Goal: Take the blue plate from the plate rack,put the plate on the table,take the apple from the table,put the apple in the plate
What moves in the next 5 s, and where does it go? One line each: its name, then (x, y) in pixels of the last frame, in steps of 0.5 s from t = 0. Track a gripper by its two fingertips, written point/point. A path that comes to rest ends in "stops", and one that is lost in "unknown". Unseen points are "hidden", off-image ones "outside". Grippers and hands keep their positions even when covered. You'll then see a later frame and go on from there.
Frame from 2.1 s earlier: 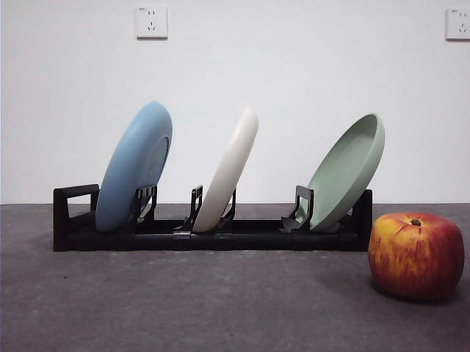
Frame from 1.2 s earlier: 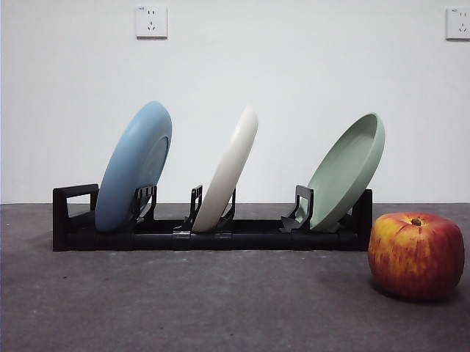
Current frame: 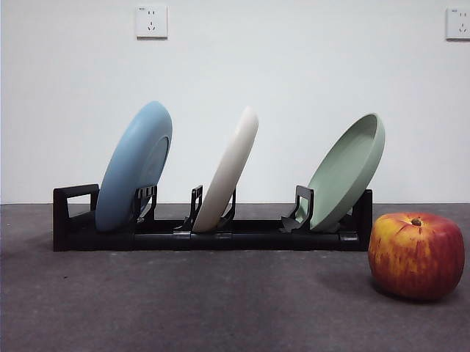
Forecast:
blue plate: (134, 166) (134, 166) (134, 166) (133, 167) (144, 133) (161, 82) (137, 14) (108, 9) (142, 158) (186, 246) (187, 287)
black plate rack: (212, 222) (212, 222) (212, 222) (212, 222) (216, 222) (222, 222) stops
green plate: (342, 173) (342, 173) (342, 173) (342, 173) (345, 173) (350, 173) stops
left gripper: outside outside (106, 36)/(132, 4) (138, 111)/(170, 95) (154, 102)/(181, 93) (170, 47)/(186, 42) outside outside (199, 141)/(209, 150) (236, 232)/(264, 254) (239, 179)/(303, 192)

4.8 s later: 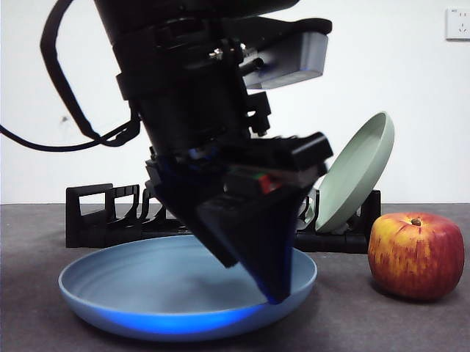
red-yellow apple: (416, 256) (416, 256) (416, 256) (412, 255) (306, 233) (221, 223) (185, 242) (186, 249) (196, 252) stops
left gripper: (231, 265)/(278, 302) (248, 78)/(333, 63) outside outside outside outside outside outside outside outside outside
right gripper: outside outside (373, 143)/(447, 158) (371, 257)/(443, 250) (266, 230)/(337, 232) (181, 217)/(252, 224) (152, 222)/(234, 229) (218, 105)/(276, 119) outside outside outside

